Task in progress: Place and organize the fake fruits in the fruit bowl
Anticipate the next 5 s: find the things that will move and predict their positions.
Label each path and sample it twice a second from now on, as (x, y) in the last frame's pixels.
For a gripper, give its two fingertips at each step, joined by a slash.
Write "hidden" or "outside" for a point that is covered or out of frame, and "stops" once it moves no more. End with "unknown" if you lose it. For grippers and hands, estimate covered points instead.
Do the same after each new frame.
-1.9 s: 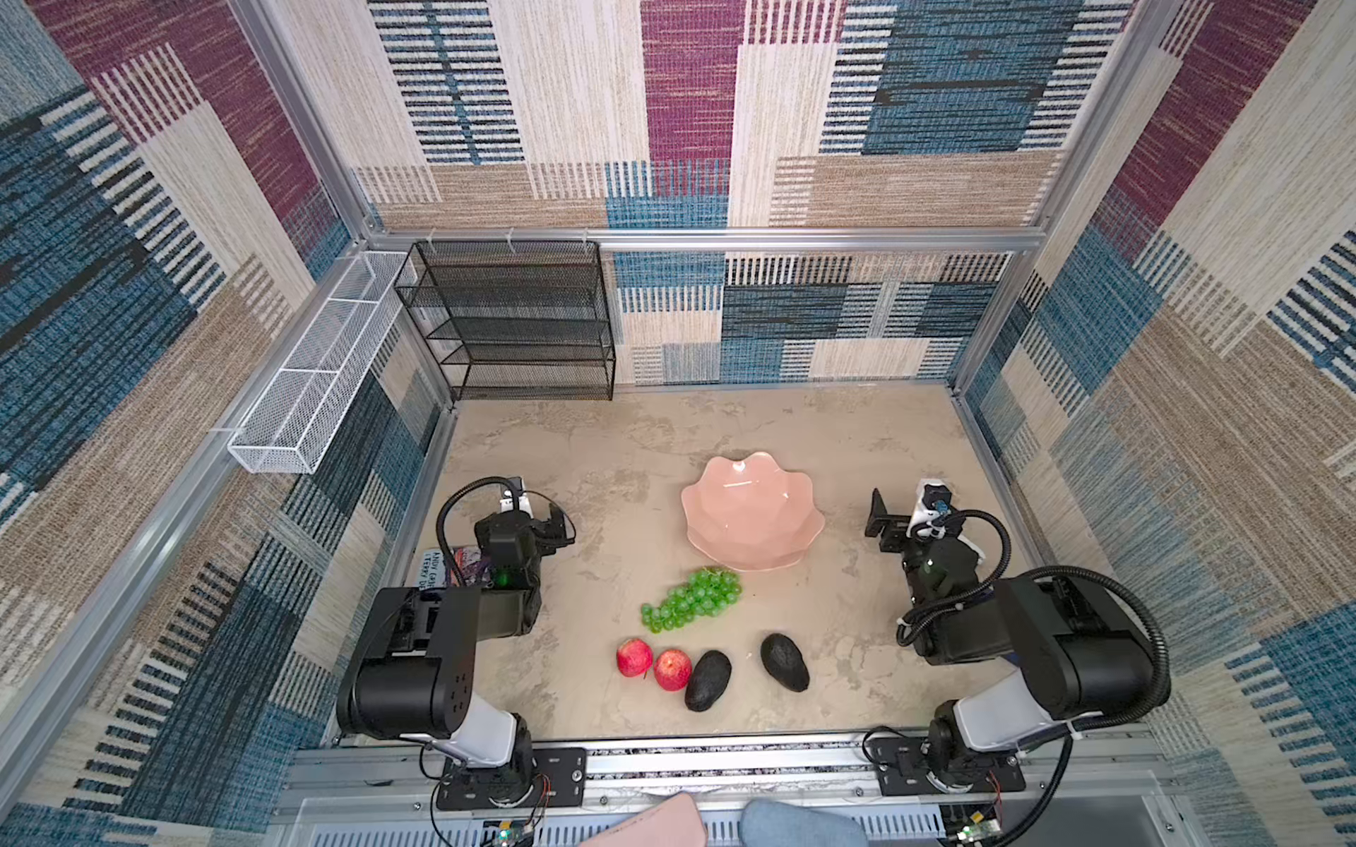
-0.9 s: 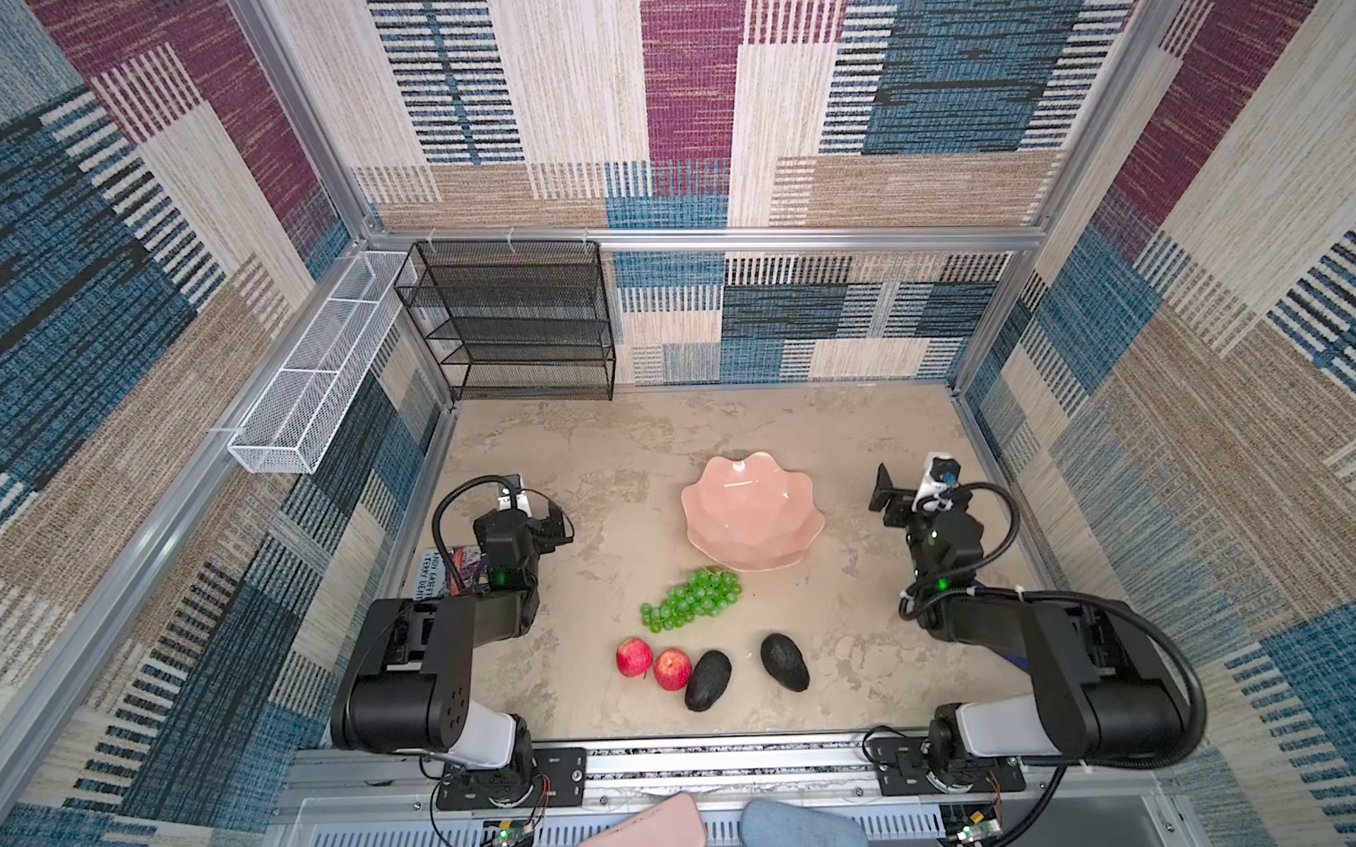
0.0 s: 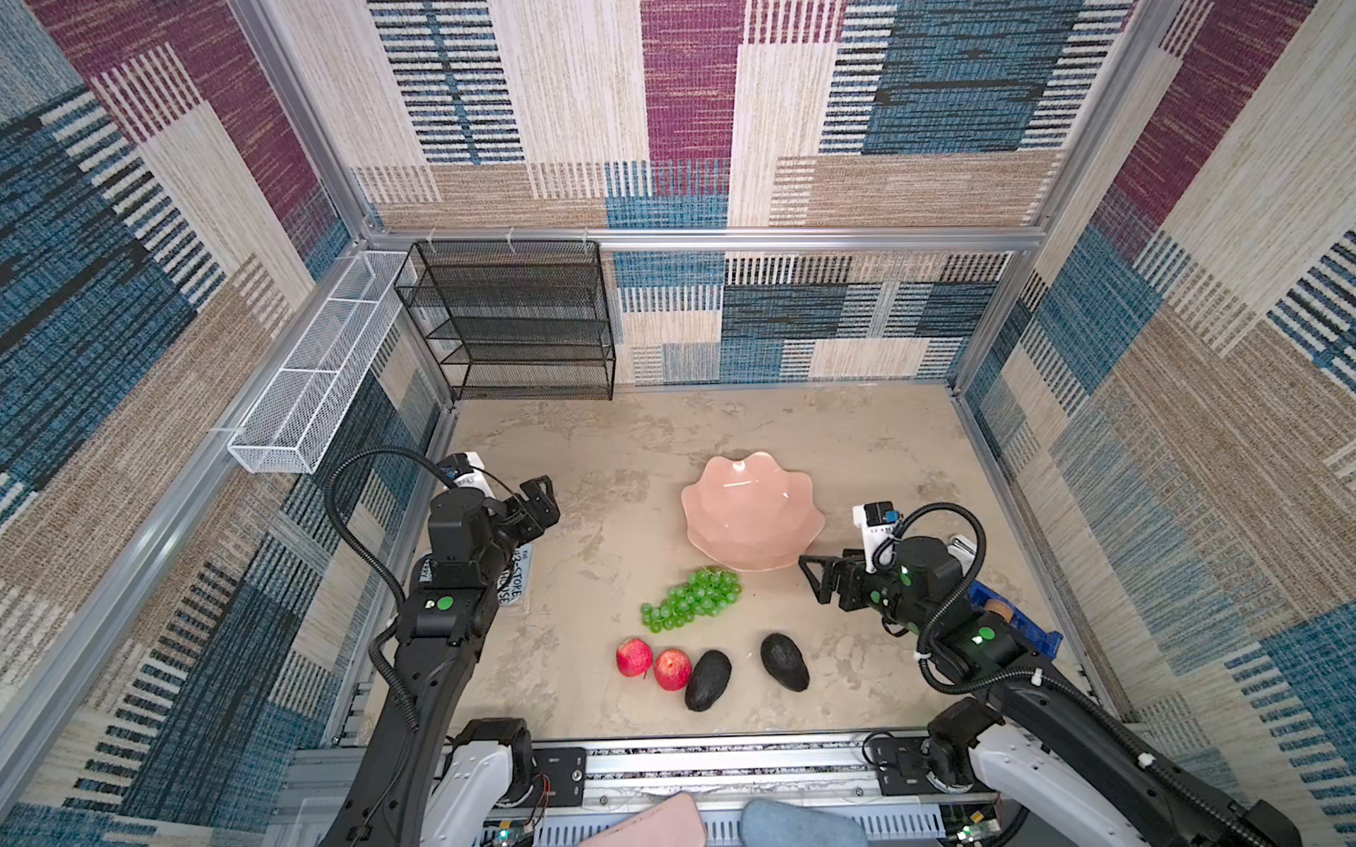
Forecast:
dark avocado: (784, 661) (784, 661) (785, 662) (792, 615) (778, 523) (750, 518) (735, 515) stops
red apple: (634, 656) (634, 656) (634, 656) (634, 656) (634, 656) (634, 656) (634, 656) (634, 656) (628, 658) (655, 588) (739, 509)
robot's left gripper: (503, 504)/(548, 480) (502, 513)/(549, 490) (504, 523)/(551, 499) (503, 527)/(550, 502) (513, 533)/(558, 510) (542, 562)/(580, 542) (590, 614)/(627, 602) (599, 644)/(642, 636) (610, 656)/(645, 651) (630, 593)/(656, 591) (736, 491)/(760, 495)
robot's right gripper: (800, 560)/(842, 554) (762, 626)/(806, 611) (758, 655)/(798, 642) (764, 617)/(791, 612) (758, 508)/(786, 505) (726, 507)/(750, 501) (711, 483)/(755, 475) (750, 481)/(798, 476) (763, 488)/(813, 484) (775, 495)/(825, 492) (817, 534)/(865, 537)

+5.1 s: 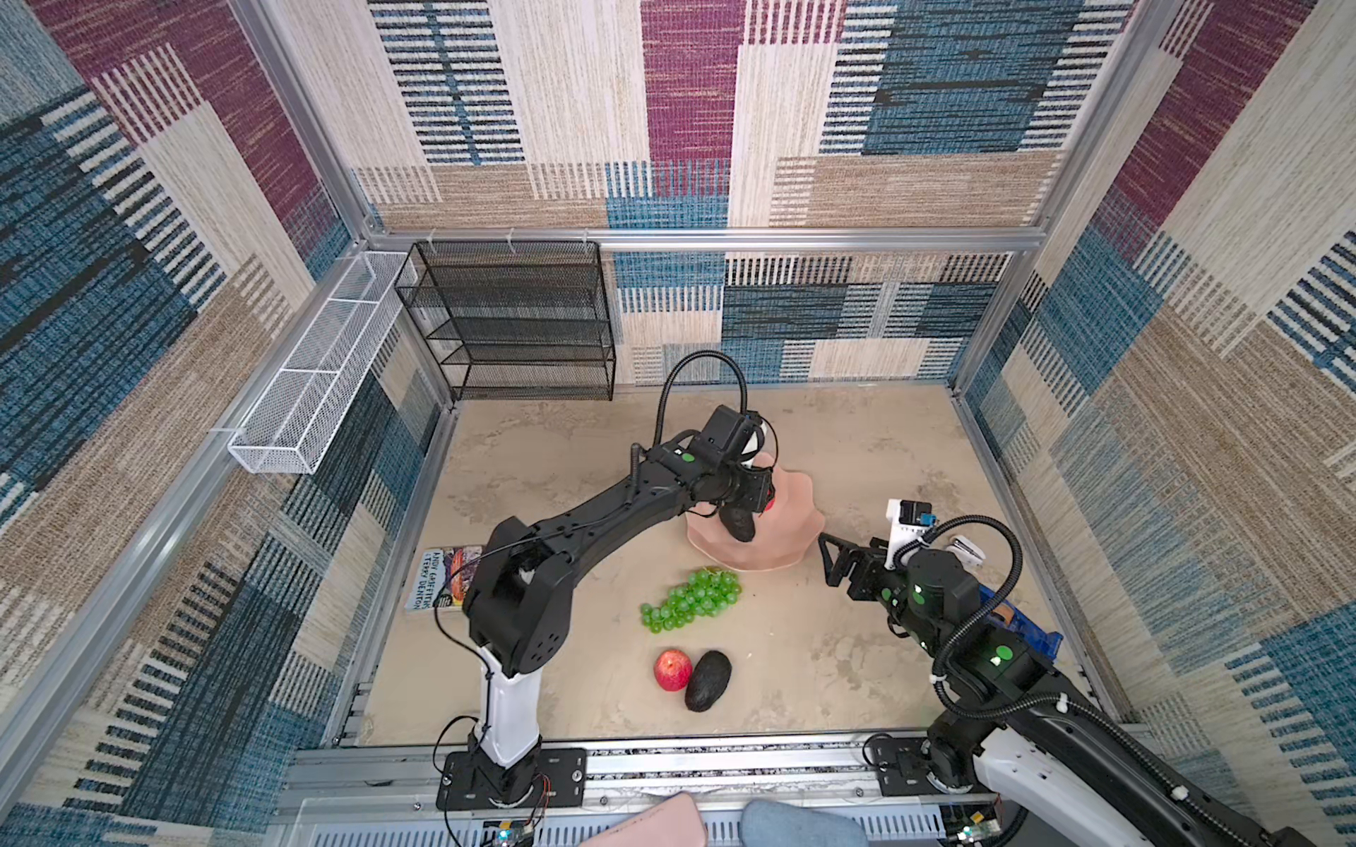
dark avocado: (708, 680) (708, 680) (708, 680) (708, 680) (709, 677) (721, 666) (755, 535) (713, 504) (702, 513) (714, 520) (716, 521)
red apple: (759, 493) hidden (761, 517) (759, 517) (759, 517) (759, 517) hidden hidden hidden (773, 521) (773, 521)
robot's left gripper: (748, 488)/(772, 493) (758, 503)/(783, 509) (752, 483)/(786, 490) (624, 471)/(667, 468) (534, 537)/(582, 522) (532, 549)/(580, 533) (547, 581)/(591, 564) (571, 604)/(611, 590) (596, 631)/(632, 620) (615, 650)/(654, 646) (641, 653)/(682, 655)
robot's right gripper: (820, 537)/(869, 541) (820, 542)/(870, 546) (795, 557)/(840, 555) (724, 661)/(769, 646) (685, 682)/(733, 674) (702, 674)/(730, 673) (747, 529)/(778, 529) (692, 500)/(718, 486) (688, 519)/(715, 501) (685, 483)/(732, 458) (730, 506)/(779, 491)

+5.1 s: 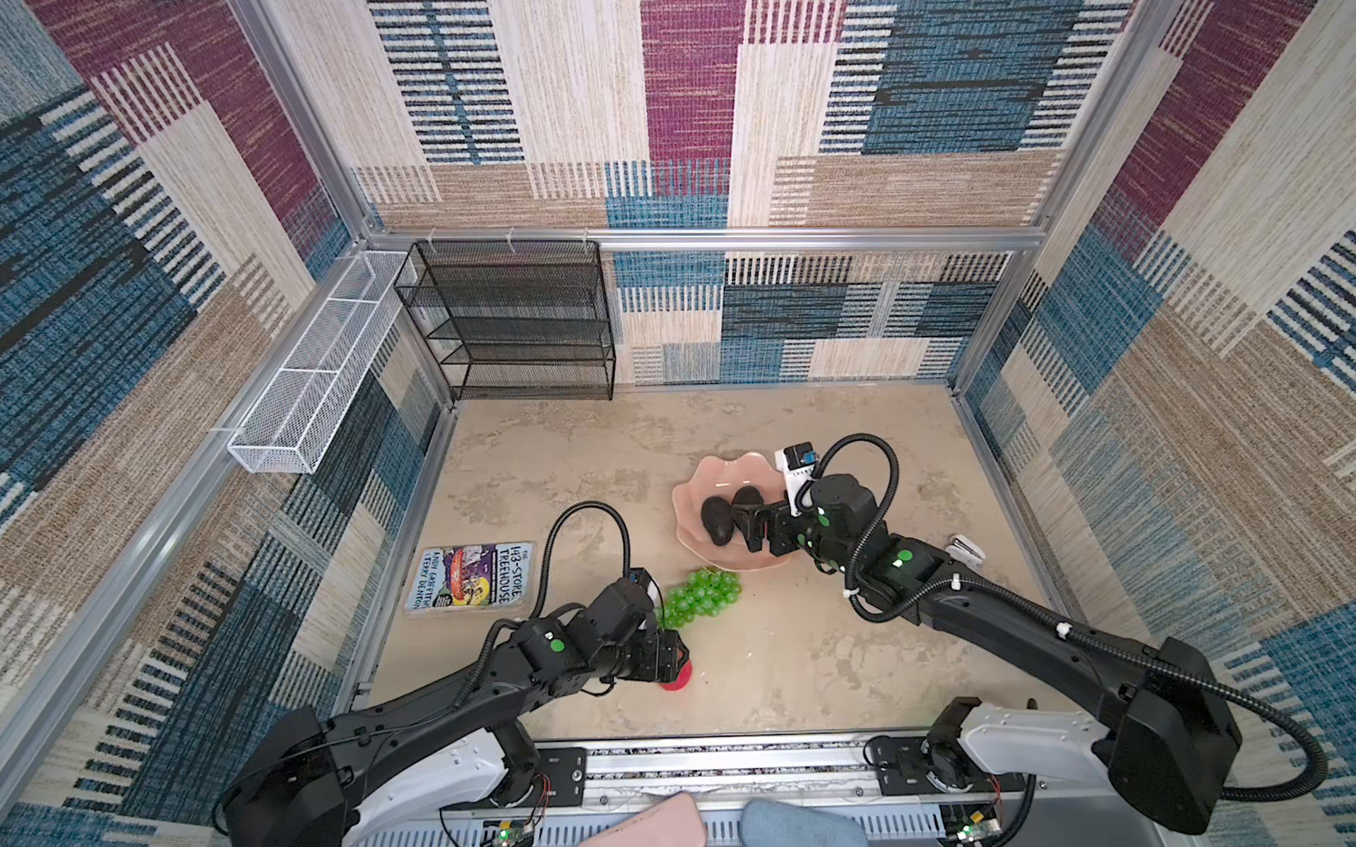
red apple: (672, 669) (684, 657) (726, 569) (747, 543) stops
green grape bunch: (693, 599) (693, 599) (693, 599) (693, 599) (693, 599) (693, 599) (693, 599) (697, 599) (701, 599) (682, 621) (694, 557)
robot's left gripper: (645, 653)/(687, 656) (665, 660)/(691, 662) (710, 562)/(736, 568) (737, 534)/(762, 540) (733, 522)/(770, 532) (632, 568)/(678, 589) (653, 577)/(692, 611) (686, 573)/(720, 611) (698, 580)/(715, 599) (682, 605)/(691, 615) (685, 538)/(698, 550)
robot's right gripper: (734, 509)/(784, 495) (751, 512)/(802, 501) (783, 525)/(833, 521) (808, 540)/(858, 540) (805, 538)/(856, 538) (786, 529)/(835, 525) stops

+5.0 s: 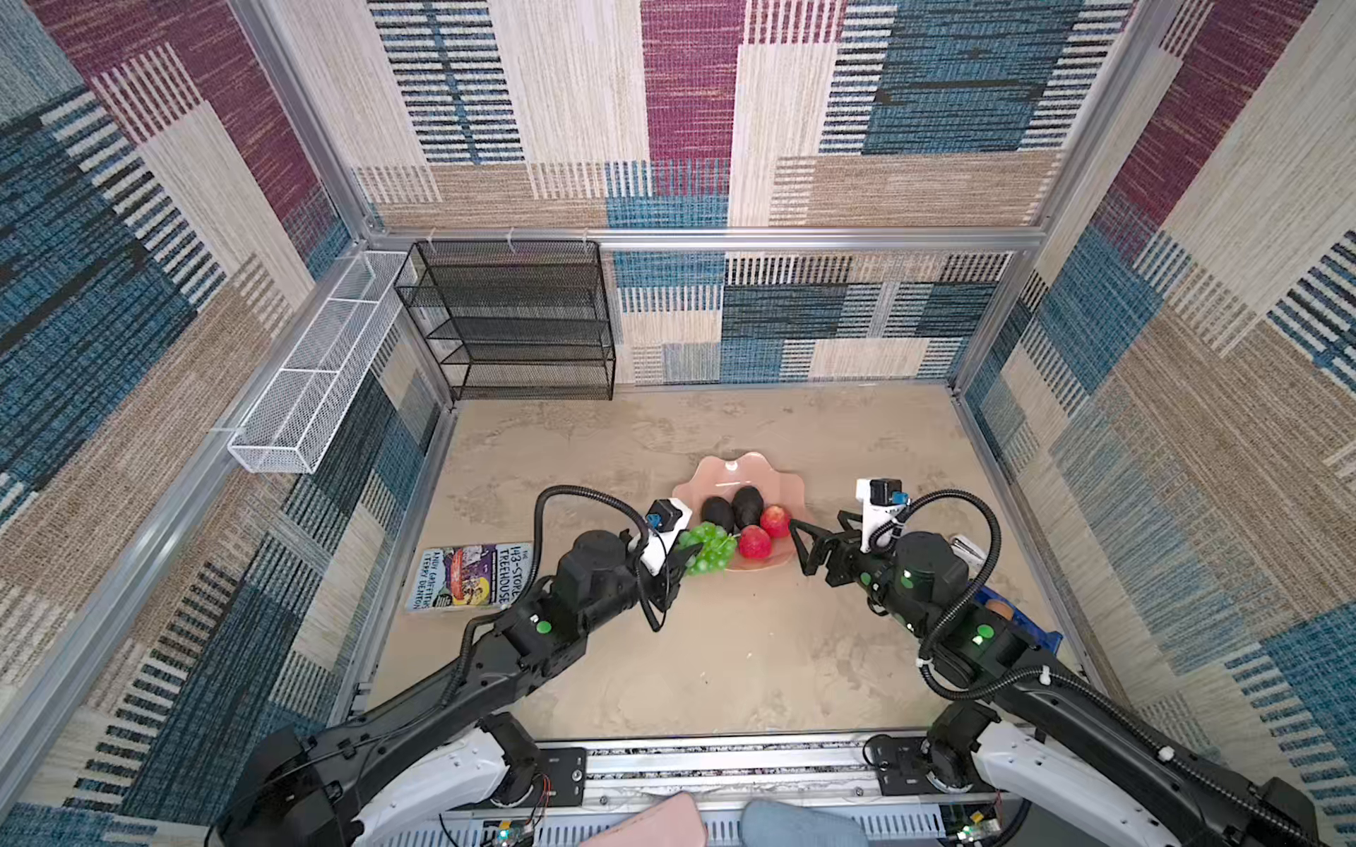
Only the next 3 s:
green grape bunch: (695, 553) (713, 537) (730, 521) stops
robot's left gripper: (688, 533)/(701, 545) (722, 482)/(735, 493) (738, 488)/(753, 502) (732, 486)/(768, 518) (727, 472)/(763, 502) (570, 469)/(628, 482) (495, 540)/(551, 532)
robot's right gripper: (791, 522)/(837, 515) (805, 521)/(851, 514) (806, 523)/(854, 517) (806, 523)/(855, 517) (805, 523)/(854, 516) (842, 481)/(893, 486) (897, 496)/(952, 512)

